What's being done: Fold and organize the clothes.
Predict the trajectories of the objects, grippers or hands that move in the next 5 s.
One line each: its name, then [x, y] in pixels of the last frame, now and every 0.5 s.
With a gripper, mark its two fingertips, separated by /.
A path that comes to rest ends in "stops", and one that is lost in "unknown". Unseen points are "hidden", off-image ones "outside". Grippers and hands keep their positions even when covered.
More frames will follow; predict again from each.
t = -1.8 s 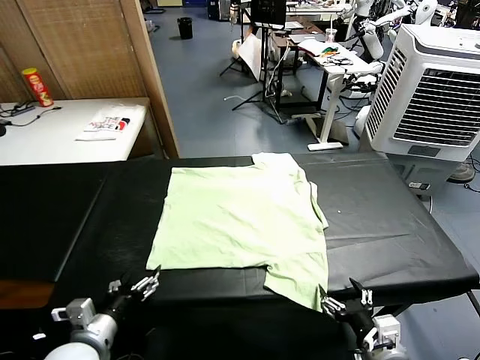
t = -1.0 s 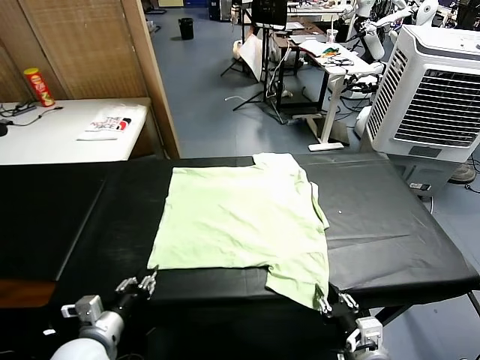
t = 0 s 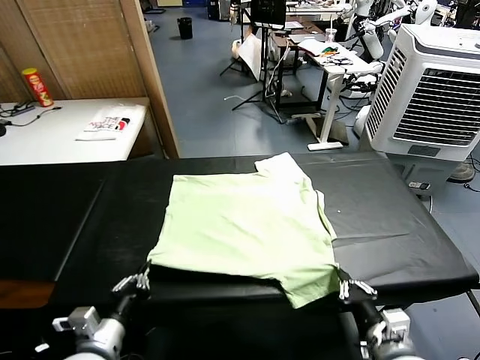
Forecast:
light green polo shirt: [254, 227] [250, 218] [246, 209] [245, 207] [245, 208] [243, 214] [242, 229] [240, 238] stops
robot's left gripper: [151, 259]/[153, 258] [158, 233]/[160, 233] [158, 229]/[160, 229] [143, 234]/[167, 232] [152, 250]/[171, 247] [156, 257]/[158, 257] [147, 276]/[149, 276] [130, 288]/[151, 289] [135, 234]/[163, 234] [153, 198]/[177, 196] [159, 200]/[180, 197]
robot's right gripper: [331, 245]/[328, 245] [319, 210]/[317, 210] [317, 203]/[311, 205] [331, 220]/[305, 227] [321, 238]/[314, 240] [323, 251]/[321, 251] [332, 272]/[329, 273] [347, 272]/[319, 283] [352, 194]/[324, 200] [325, 174]/[302, 177] [302, 181]/[287, 183]

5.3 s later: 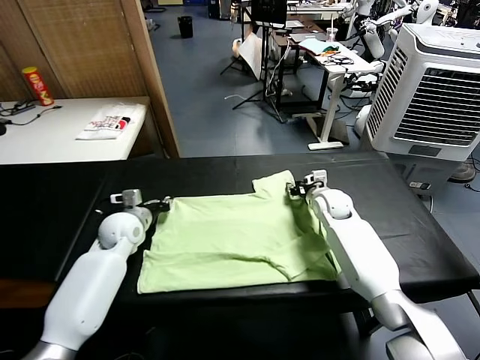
light green polo shirt: [240, 238] [239, 238] [238, 239] [237, 247] [237, 250] stops
robot's left gripper: [168, 198]/[174, 197] [164, 189]/[166, 189] [160, 200]/[162, 200] [156, 217]/[159, 217] [154, 237]/[156, 237] [146, 243]/[157, 244] [137, 234]/[164, 232] [143, 238]/[163, 235] [149, 231]/[151, 231] [126, 228]/[151, 226] [130, 248]/[157, 244]
robot's right gripper: [292, 184]/[289, 184] [301, 175]/[300, 175] [313, 186]/[312, 186] [309, 216]/[307, 216] [310, 228]/[308, 229] [330, 213]/[306, 220] [325, 201]/[300, 206] [309, 211]/[299, 212] [309, 213]/[305, 213] [330, 210]/[304, 215] [327, 214]/[300, 219]

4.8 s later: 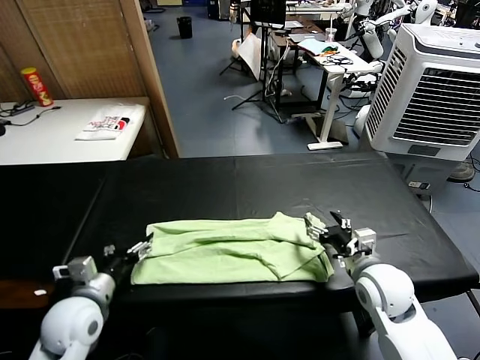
light green polo shirt: [234, 250] [234, 250] [223, 250] [177, 249] [185, 249] [201, 249] stops
robot's left gripper: [126, 238]/[153, 235] [134, 257]/[160, 252] [145, 252]/[147, 252] [82, 237]/[85, 237] [147, 235]/[150, 236] [210, 240]/[212, 240] [224, 239]/[229, 240] [198, 233]/[225, 231] [153, 235]/[180, 231] [151, 243]/[172, 233] [158, 246]/[169, 238]
robot's right gripper: [330, 213]/[303, 218] [326, 215]/[299, 221] [325, 216]/[298, 223] [323, 220]/[295, 227] [327, 228]/[299, 233] [328, 234]/[299, 239] [319, 232]/[292, 239] [280, 224]/[255, 235] [261, 218]/[237, 232] [266, 207]/[239, 218] [271, 208]/[244, 219]

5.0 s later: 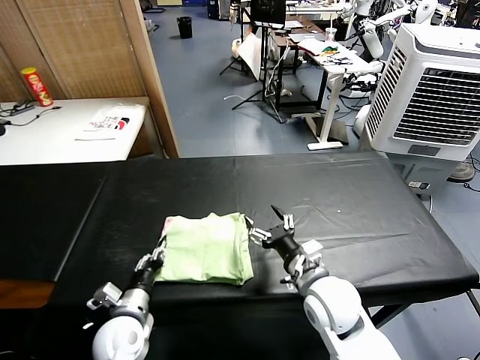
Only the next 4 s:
light green polo shirt: [204, 250] [187, 246] [137, 240] [106, 237] [154, 247] [173, 251] [173, 252] [188, 246] [208, 236]
robot's left gripper: [158, 246]/[169, 238] [147, 234]/[149, 234] [85, 220]/[89, 220] [74, 206]/[77, 206] [170, 219]/[173, 219] [208, 230]/[236, 234] [181, 226]/[212, 230] [163, 228]/[195, 230] [156, 235]/[187, 237]
robot's right gripper: [271, 208]/[244, 219] [286, 210]/[258, 220] [293, 211]/[265, 221] [294, 215]/[266, 224] [299, 220]/[271, 229] [281, 233]/[254, 241] [237, 242]/[217, 245] [229, 231]/[227, 232] [274, 204]/[259, 212]

